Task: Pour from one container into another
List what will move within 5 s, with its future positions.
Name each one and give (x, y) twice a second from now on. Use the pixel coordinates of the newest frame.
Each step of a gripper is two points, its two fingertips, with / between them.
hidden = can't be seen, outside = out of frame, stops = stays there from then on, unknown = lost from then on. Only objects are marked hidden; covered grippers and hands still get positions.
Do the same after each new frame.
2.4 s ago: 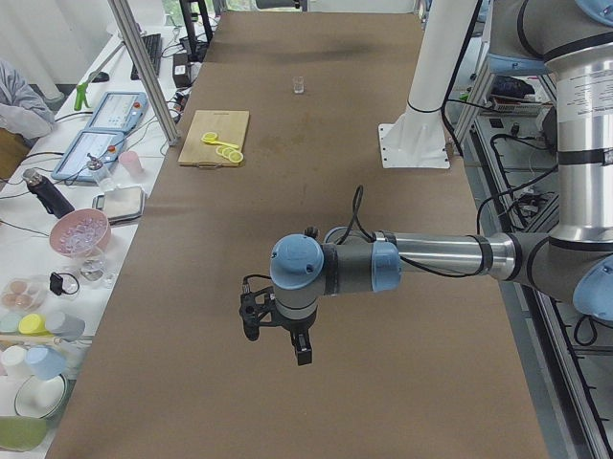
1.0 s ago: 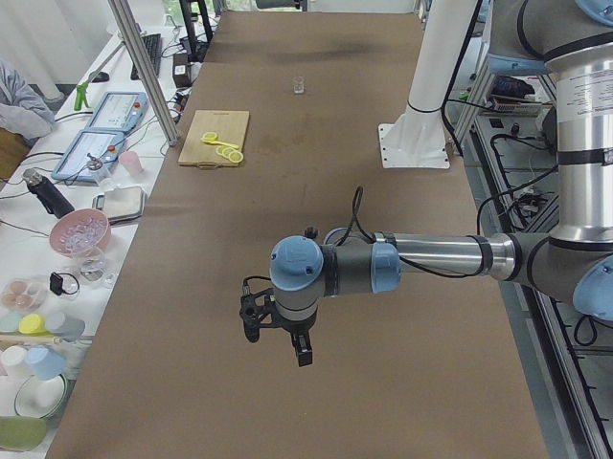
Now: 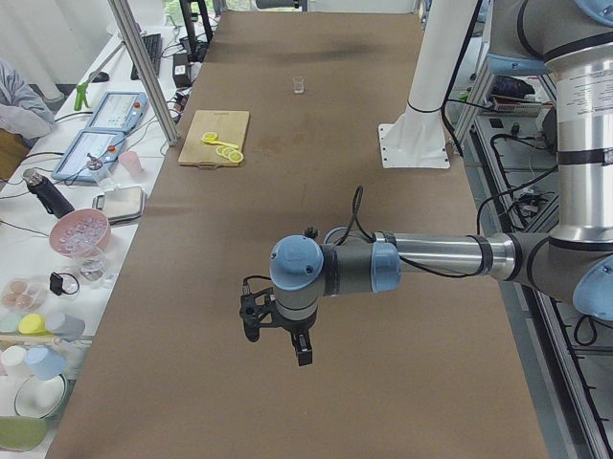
robot's right gripper: (299, 14)/(302, 6) (298, 14)/(300, 6) (297, 14)/(300, 6) (298, 14)/(300, 6) (297, 13)/(299, 6) (291, 14)/(291, 6) (285, 21)/(282, 13) (279, 25)/(274, 19) (275, 28)/(264, 23) (282, 41)/(268, 37) (297, 54)/(280, 52)

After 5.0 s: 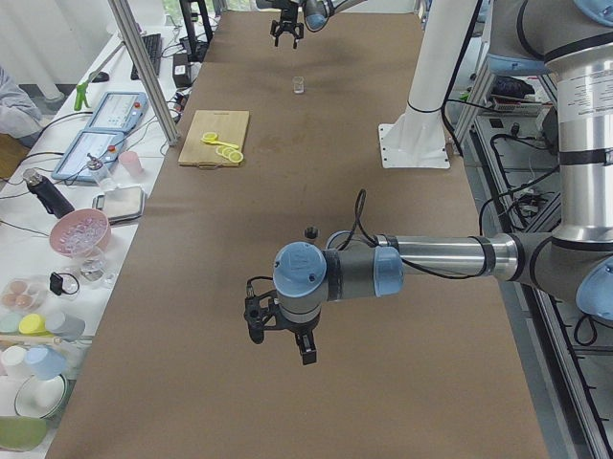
robot's left gripper: (306, 355)/(298, 317) (306, 355)/(298, 317) (307, 355)/(299, 317) (292, 338)/(288, 301) (261, 294)/(270, 262) (270, 238)/(285, 213) (298, 220)/(309, 196) (315, 224)/(328, 201) (322, 232)/(336, 209) (327, 237)/(341, 214) (328, 258)/(342, 235)
robot's right gripper: (296, 54)/(279, 52) (307, 57)/(289, 56) (310, 66)/(293, 65) (313, 74)/(295, 73) (314, 79)/(296, 79) (308, 84)/(290, 84) (307, 86)/(289, 86) (308, 87)/(290, 87) (309, 88)/(292, 89) stops

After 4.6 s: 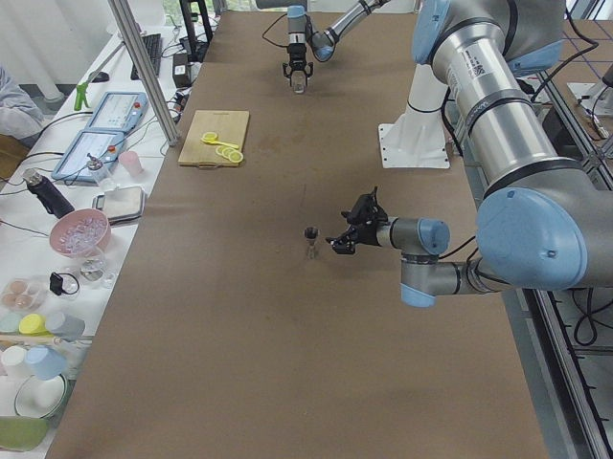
small clear glass cup: (299, 85) (294, 79) (289, 73) (284, 67) (281, 60) (284, 54) (286, 49) (289, 47) (292, 48) stops
robot's left gripper: (327, 239)/(342, 216) (328, 260)/(342, 237) (330, 257)/(343, 235) (330, 258)/(342, 235) (329, 253)/(340, 232) (333, 248)/(341, 233) (337, 247)/(343, 230) (338, 251)/(342, 233) (326, 251)/(328, 233) (312, 250)/(313, 234) (307, 255)/(307, 240)
robot's right gripper: (308, 90)/(294, 91) (304, 90)/(295, 90) (299, 85)/(290, 84) (290, 72)/(280, 71) (287, 69)/(278, 67) (286, 64)/(277, 62) (291, 57)/(280, 55) (297, 54)/(287, 53) (300, 56)/(290, 55) stops

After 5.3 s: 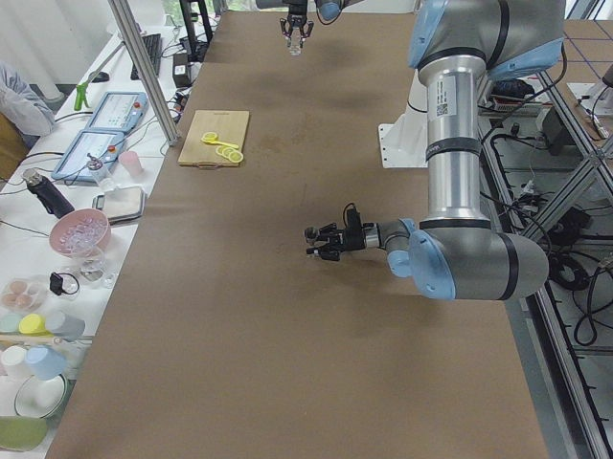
small clear glass cup: (295, 46) (294, 42) (295, 38) (298, 33) (299, 30) (297, 30) (291, 33) (285, 36) (278, 43) (270, 53) (267, 58)
steel jigger: (311, 243) (311, 222) (309, 196) (300, 158) (291, 137) (284, 123) (280, 115) (276, 106) (274, 102) stops
robot's left gripper: (307, 252)/(307, 240) (306, 232)/(306, 227) (306, 202)/(306, 197) (296, 163)/(297, 159) (289, 142)/(290, 140) (276, 126)/(277, 124) (272, 106)/(274, 104) stops
robot's right gripper: (302, 53)/(292, 52) (302, 49)/(292, 48) (301, 44)/(291, 43) (306, 40)/(295, 39) (308, 38)/(297, 37) (304, 36)/(294, 35) (298, 40)/(287, 39) (293, 45)/(282, 43) (287, 53)/(275, 52) (278, 62)/(266, 61) (274, 69)/(263, 68)

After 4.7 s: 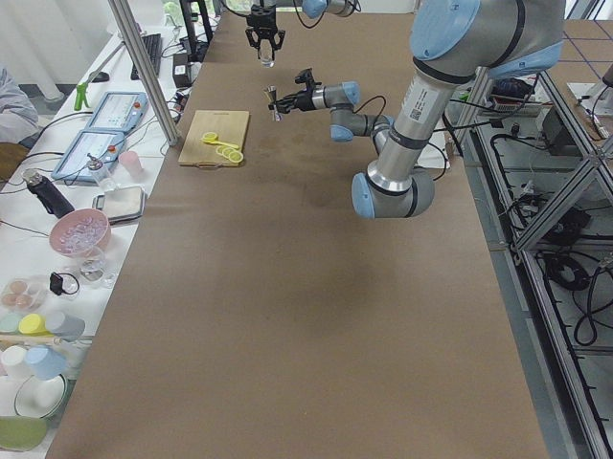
small clear glass cup: (267, 56) (267, 60) (266, 63) (264, 64) (261, 65) (259, 66) (261, 68) (263, 70) stops
robot's right gripper: (276, 65)/(264, 64) (275, 70)/(263, 70) (277, 69)/(265, 69) (273, 70)/(261, 71) (269, 74)/(257, 75) stops

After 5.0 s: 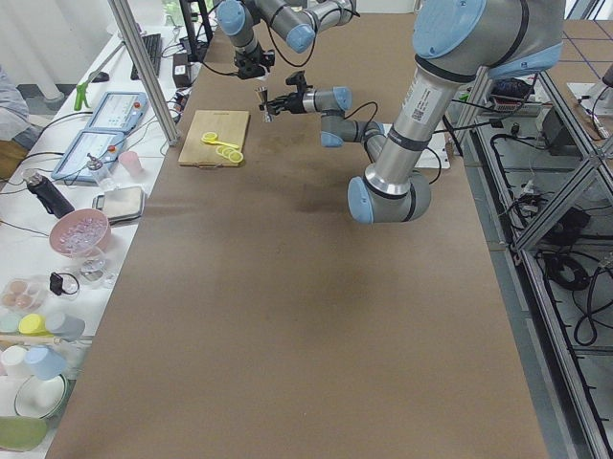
small clear glass cup: (262, 73) (262, 75) (262, 78) (262, 80) (260, 78) (258, 75) (252, 72) (245, 68) (249, 59) (252, 51) (255, 46)
robot's right gripper: (271, 75)/(260, 78) (270, 75)/(258, 77) (271, 78)/(259, 80) (273, 80)/(260, 83) (273, 81)/(261, 84) (270, 79)/(258, 81) (261, 76)/(249, 78) (254, 76)/(242, 77) (249, 67)/(237, 67) (253, 58)/(241, 57) (269, 54)/(258, 53)

